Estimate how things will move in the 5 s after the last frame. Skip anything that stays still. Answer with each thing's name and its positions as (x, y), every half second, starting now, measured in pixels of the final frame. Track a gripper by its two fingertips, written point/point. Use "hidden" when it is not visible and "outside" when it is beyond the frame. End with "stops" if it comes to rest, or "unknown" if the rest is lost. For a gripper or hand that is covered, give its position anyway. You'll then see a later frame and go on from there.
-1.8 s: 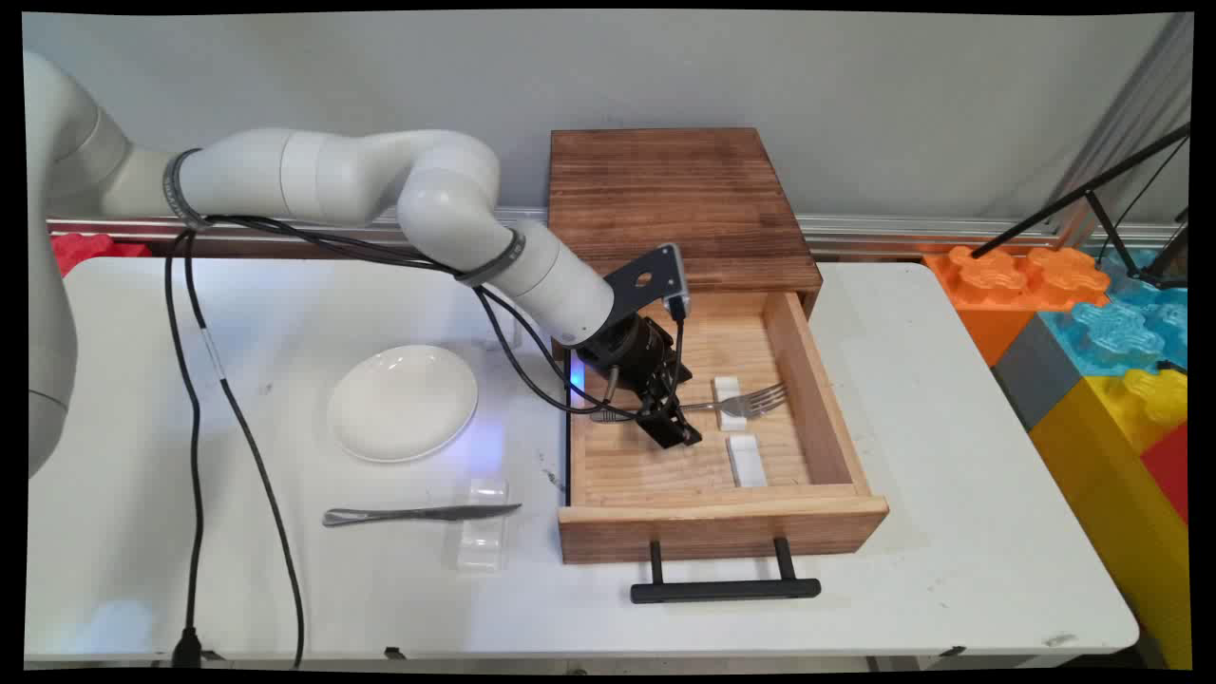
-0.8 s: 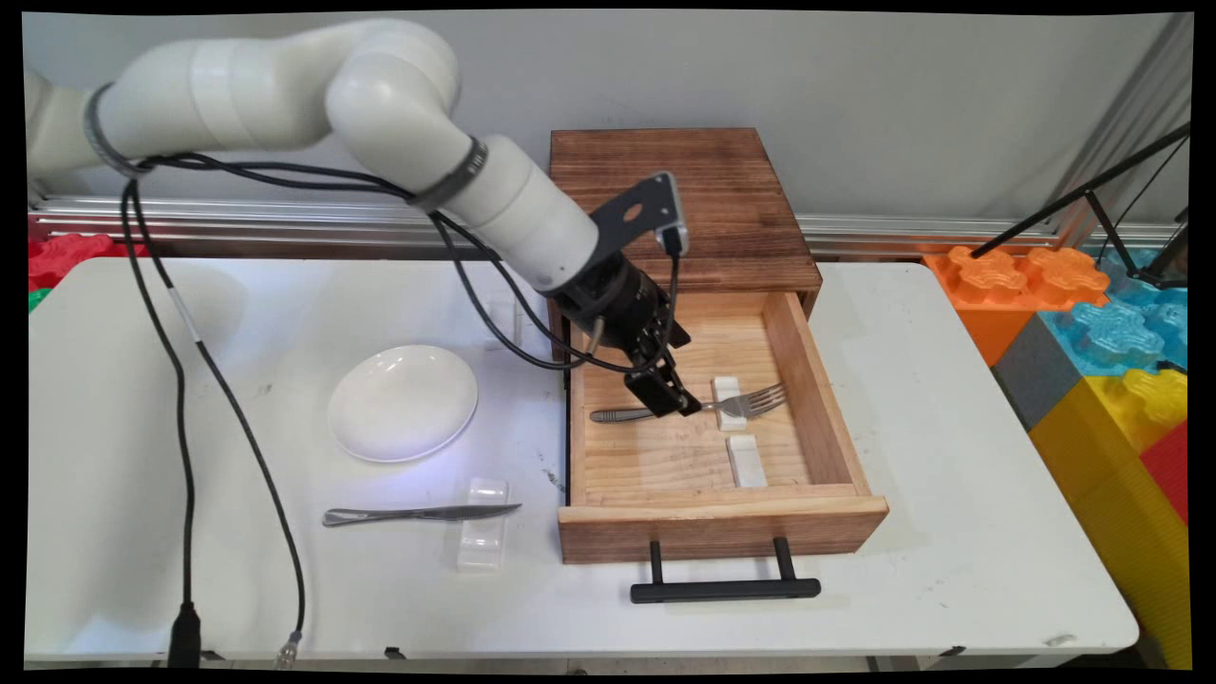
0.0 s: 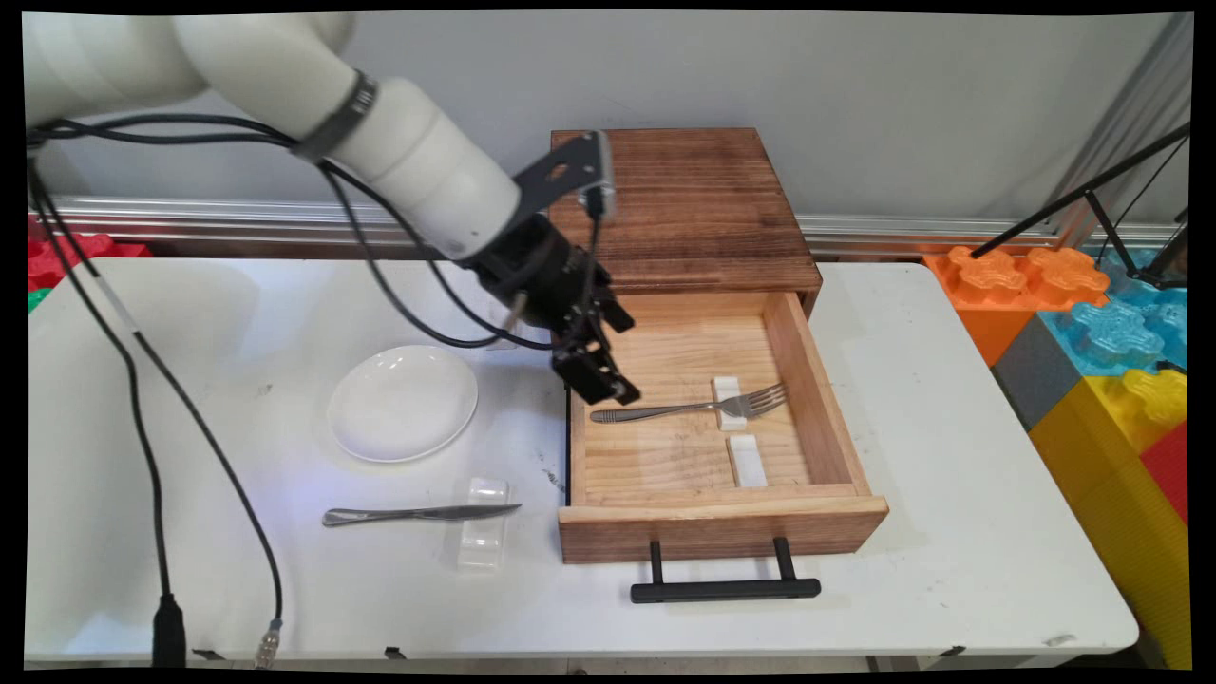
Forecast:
black robot gripper: (629, 325)/(635, 397) (550, 323)/(551, 395) (473, 335)/(463, 408) (395, 347)/(374, 421) (346, 374)/(317, 450) (340, 406)/(310, 482) (363, 430)/(336, 506) (388, 453)/(365, 529) (402, 465)/(380, 540) (413, 471)/(391, 545) (420, 478)/(399, 546)

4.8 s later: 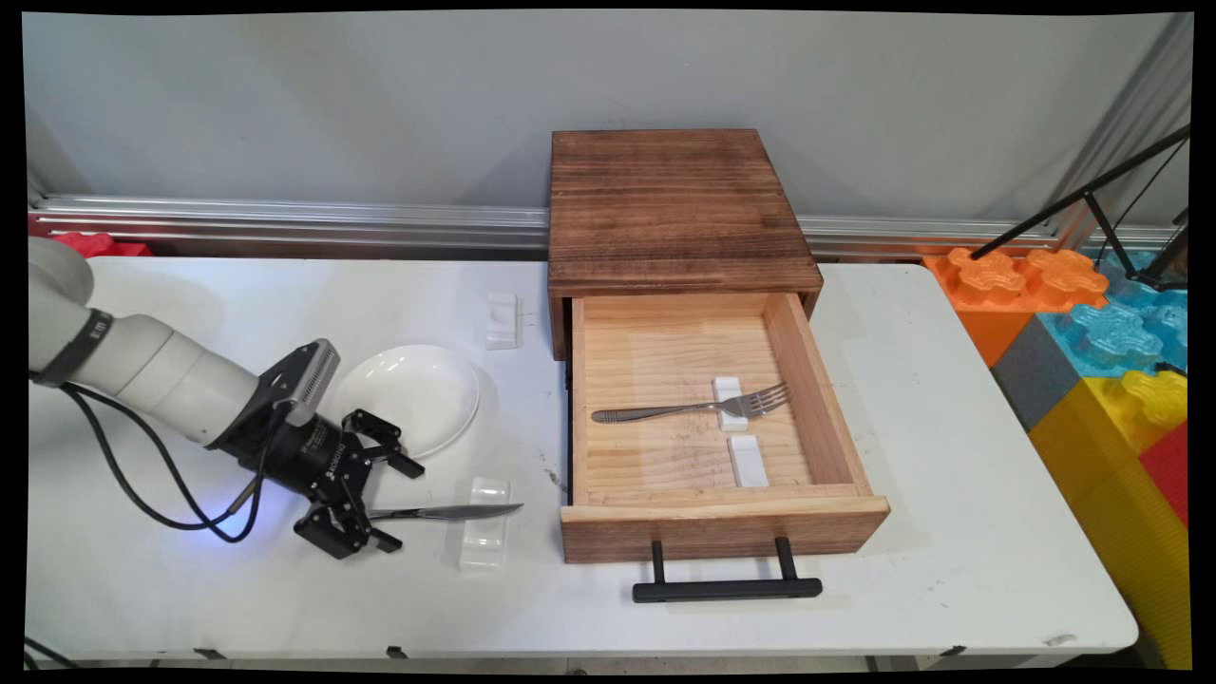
silver table knife: (422, 513) (422, 513) (422, 513) (422, 513) (420, 515) (418, 517) (420, 491) (426, 451) (478, 419) (541, 390) (612, 375)
black robot gripper: (420, 473)/(397, 547) (420, 485)/(402, 544) (420, 496)/(407, 542) (419, 506)/(410, 538) (415, 508)/(409, 532) (411, 511)/(407, 526) (415, 486)/(409, 499) (422, 448)/(415, 460) (473, 418)/(466, 430) (534, 389)/(528, 402) (602, 376)/(599, 389)

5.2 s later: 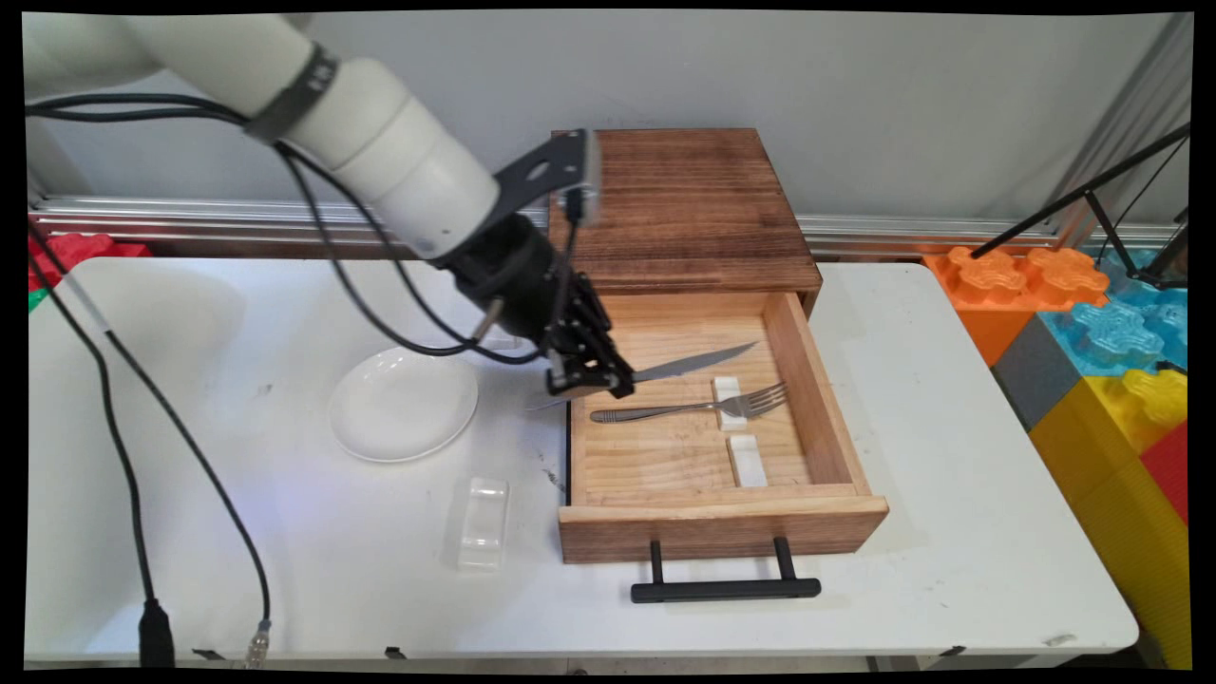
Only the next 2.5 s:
silver table knife: (642, 376) (685, 382) (712, 399) (712, 424) (707, 443) (701, 453)
black robot gripper: (631, 376)/(629, 389) (674, 382)/(674, 395) (701, 399)/(701, 412) (701, 424)/(703, 437) (695, 441)/(697, 454) (690, 451)/(692, 465)

